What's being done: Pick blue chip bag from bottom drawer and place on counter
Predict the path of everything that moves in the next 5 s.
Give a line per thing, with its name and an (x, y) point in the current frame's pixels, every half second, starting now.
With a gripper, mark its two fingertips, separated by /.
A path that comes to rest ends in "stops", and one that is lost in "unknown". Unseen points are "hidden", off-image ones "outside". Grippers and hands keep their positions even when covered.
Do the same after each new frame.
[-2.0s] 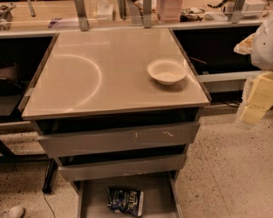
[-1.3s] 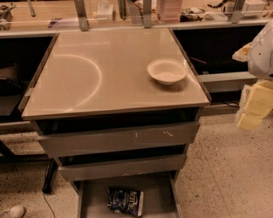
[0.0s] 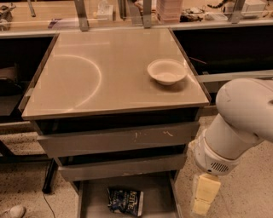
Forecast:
gripper with yellow fingers: (197, 216)/(189, 146) (190, 216)/(182, 148) (170, 216)/(166, 157) (155, 216)/(155, 164) (152, 216)/(152, 166) (146, 216)/(149, 172) (144, 216)/(147, 174) (137, 216)/(142, 178) (132, 216)/(138, 183) (130, 216)/(136, 187) (128, 216)/(133, 188)

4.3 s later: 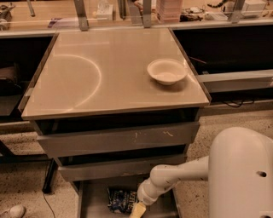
blue chip bag: (125, 202) (125, 202) (125, 202) (125, 202) (125, 202) (125, 201) (123, 199) (121, 202) (120, 206) (119, 209) (118, 208)
gripper with yellow fingers: (131, 216)/(136, 186) (129, 216)/(134, 188) (126, 216)/(132, 189) (123, 216)/(130, 190) (122, 216)/(129, 189) (122, 216)/(129, 189) (121, 216)/(128, 191) (119, 215)/(123, 200) (118, 215)/(121, 206) stops

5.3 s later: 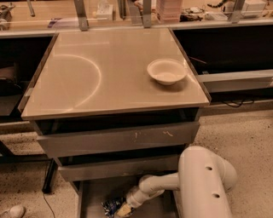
blue chip bag: (118, 207) (119, 210) (121, 212) (121, 214) (121, 216) (120, 216) (119, 216) (120, 214) (116, 214) (106, 212) (97, 211)
gripper with yellow fingers: (117, 215)/(120, 207) (119, 216)/(122, 209) (121, 216)/(124, 211) (121, 216)/(124, 213) (122, 216)/(124, 215) (122, 216)/(124, 216) (120, 216)/(122, 215) (122, 216)/(123, 212) (118, 216)/(119, 210) (107, 216)/(108, 208) (98, 216)/(100, 206)

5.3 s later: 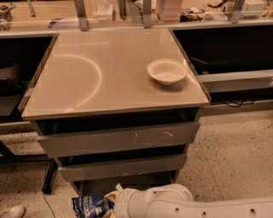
blue chip bag: (95, 209) (87, 199) (78, 189) (72, 174) (64, 150) (60, 116) (61, 86) (62, 71) (64, 67) (67, 75) (68, 78)
gripper with yellow fingers: (96, 216)/(98, 204) (89, 209)/(91, 194) (81, 201)/(84, 183) (75, 186)/(78, 167) (68, 162)/(71, 143) (65, 128)/(68, 108) (64, 100)/(67, 81) (63, 85)/(68, 67) (64, 80)/(70, 63) (67, 87)/(72, 71) (67, 89)/(73, 73)

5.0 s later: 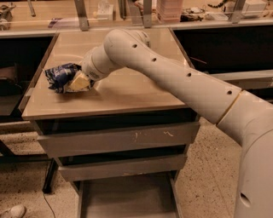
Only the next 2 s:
gripper with yellow fingers: (67, 89)/(73, 73) (67, 88)/(73, 72) (67, 87)/(73, 70) (69, 100)/(81, 54) (69, 98)/(81, 52)

